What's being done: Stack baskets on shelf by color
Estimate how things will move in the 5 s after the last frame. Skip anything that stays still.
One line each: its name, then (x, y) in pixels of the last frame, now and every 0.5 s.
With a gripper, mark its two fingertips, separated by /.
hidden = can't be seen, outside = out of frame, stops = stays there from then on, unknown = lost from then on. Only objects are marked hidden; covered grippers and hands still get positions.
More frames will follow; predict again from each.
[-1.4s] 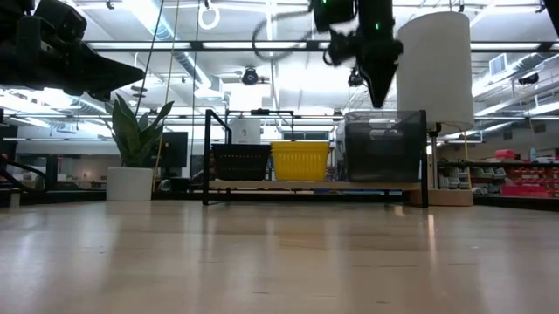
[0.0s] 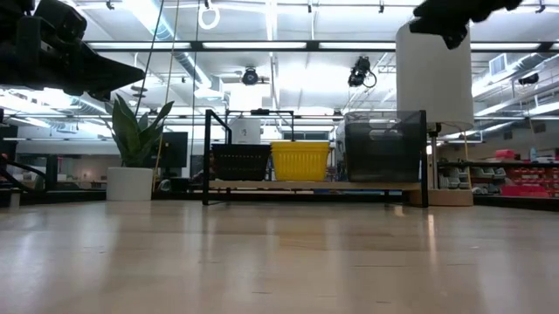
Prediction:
robot's right gripper: (415, 11)/(409, 27) (432, 24)/(423, 40) (441, 41)/(432, 56) (441, 35)/(432, 52) stops

